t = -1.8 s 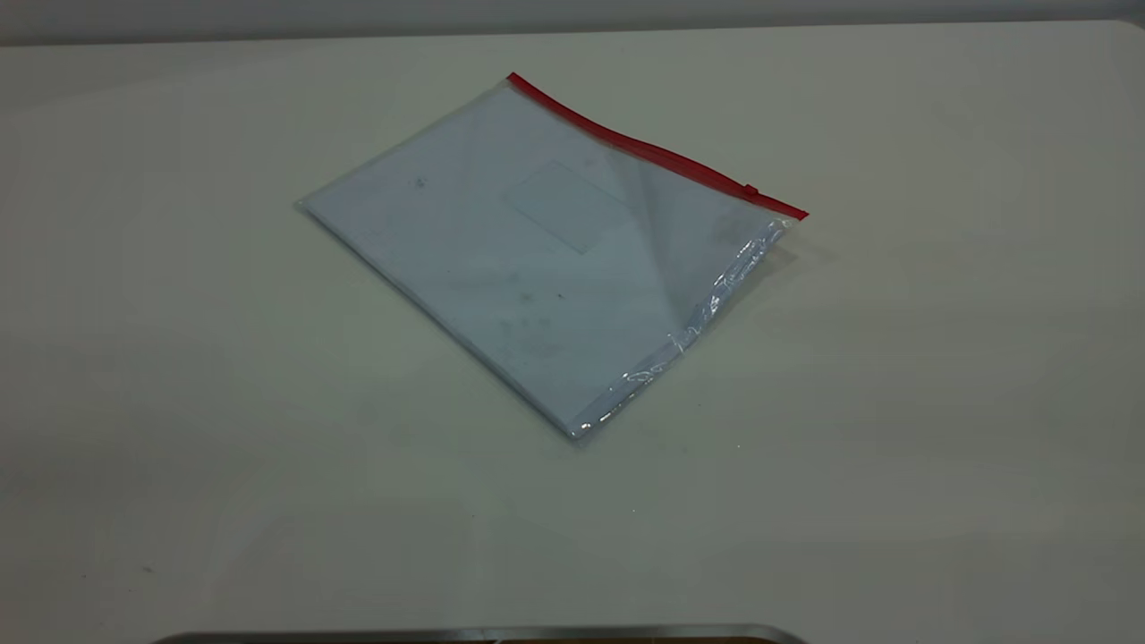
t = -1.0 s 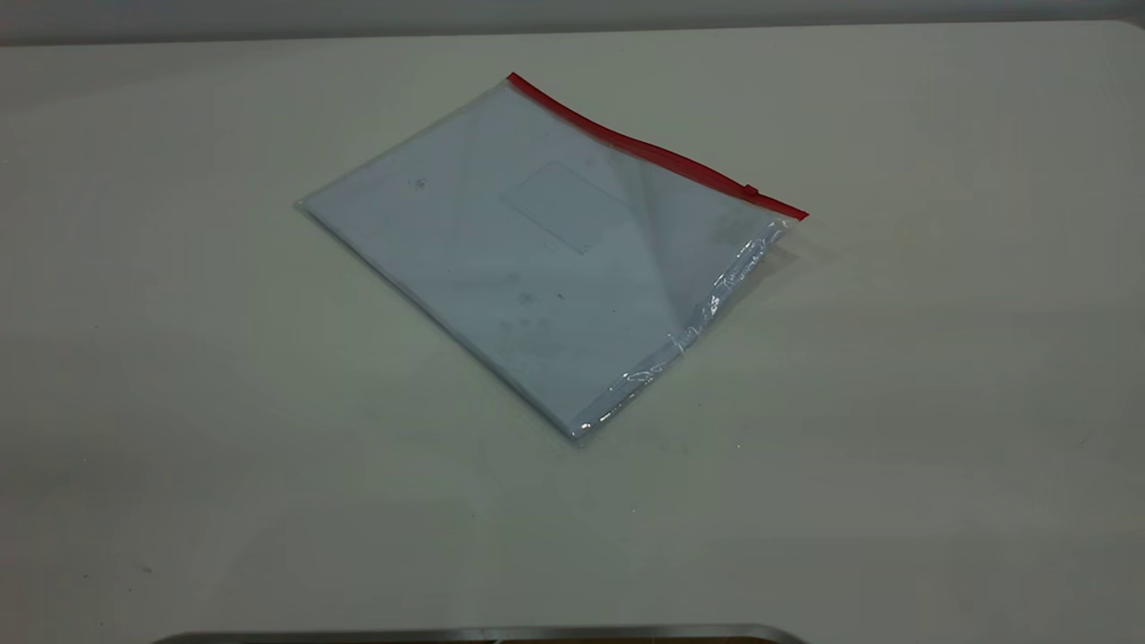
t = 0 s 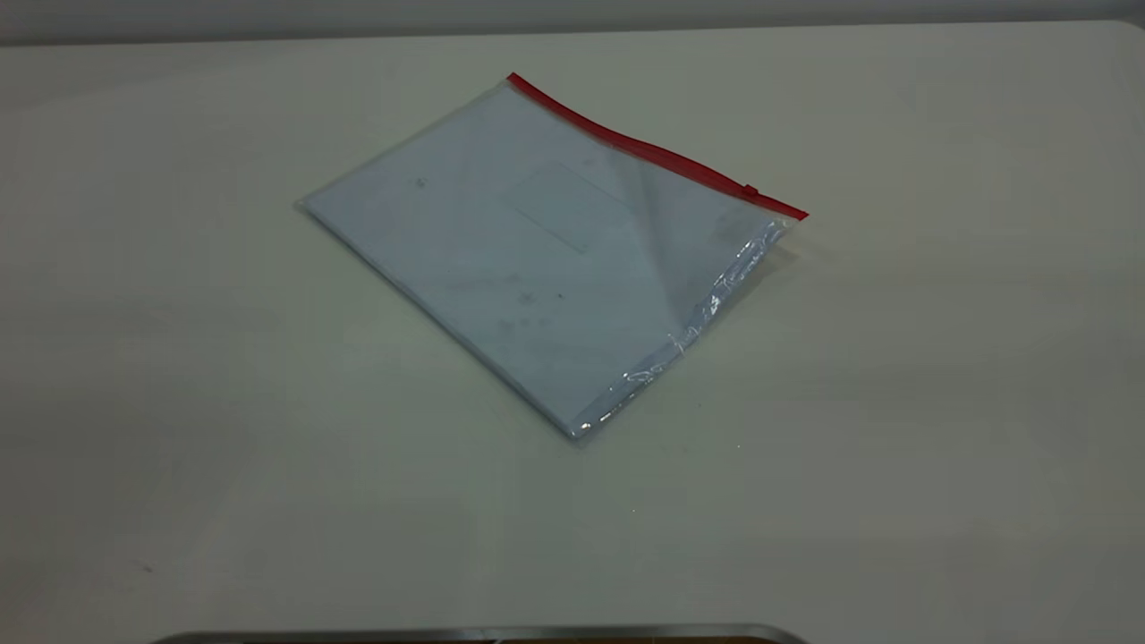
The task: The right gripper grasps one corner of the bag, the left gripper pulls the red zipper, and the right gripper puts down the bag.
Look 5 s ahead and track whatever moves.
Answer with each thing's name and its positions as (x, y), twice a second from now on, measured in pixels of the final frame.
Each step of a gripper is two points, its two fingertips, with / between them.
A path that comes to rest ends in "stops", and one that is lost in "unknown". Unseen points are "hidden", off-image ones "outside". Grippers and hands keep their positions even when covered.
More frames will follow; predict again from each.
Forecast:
clear plastic bag with red zipper: (551, 247) (551, 247) (551, 247) (551, 247) (551, 247) (547, 246) (590, 271) (596, 325) (525, 325) (473, 320) (462, 322)
robot's left gripper: outside outside outside outside outside outside outside (226, 11)/(285, 12) (444, 55)/(479, 61) (587, 87)/(606, 93) (597, 110)/(611, 114)
robot's right gripper: outside outside (928, 151)/(976, 171) (814, 195)/(845, 218) (770, 203)/(797, 228) (727, 235)/(743, 245) (717, 345)/(718, 346) (724, 218)/(725, 218) (715, 182)/(717, 181) (625, 190)/(627, 188) (618, 185)/(620, 184)

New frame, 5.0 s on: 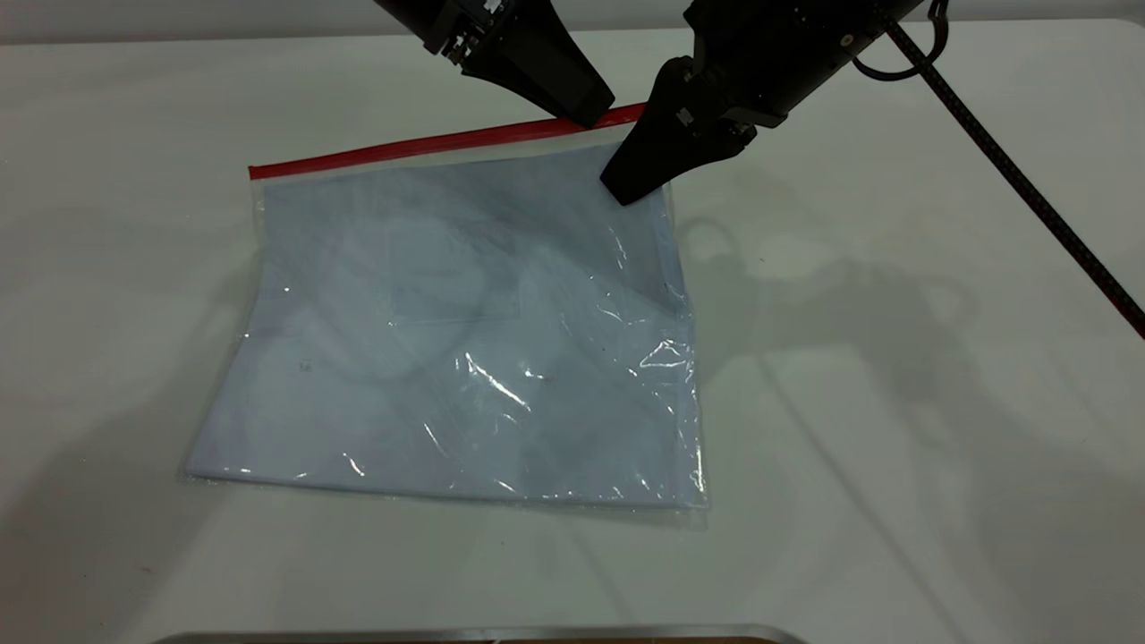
clear plastic bag with red zipper: (462, 322) (462, 323) (474, 306) (528, 272) (541, 227) (538, 201) (531, 198) (563, 260) (585, 305) (590, 315) (590, 315)
robot's left gripper: (596, 109)/(610, 113) (607, 126)/(614, 129) (611, 116)/(612, 117) (555, 78)/(556, 78) (411, 138)/(412, 139) (277, 162)/(278, 164) (253, 169)/(255, 171) (284, 99)/(295, 98) outside outside outside
robot's right gripper: (618, 185)/(620, 184) (615, 187)/(617, 185) (627, 150)/(629, 149) (643, 79)/(645, 79) (630, 14)/(632, 14) outside outside (646, 49)/(648, 49) (786, 180)/(818, 168) (722, 2)/(779, 6) (827, 35)/(872, 77)

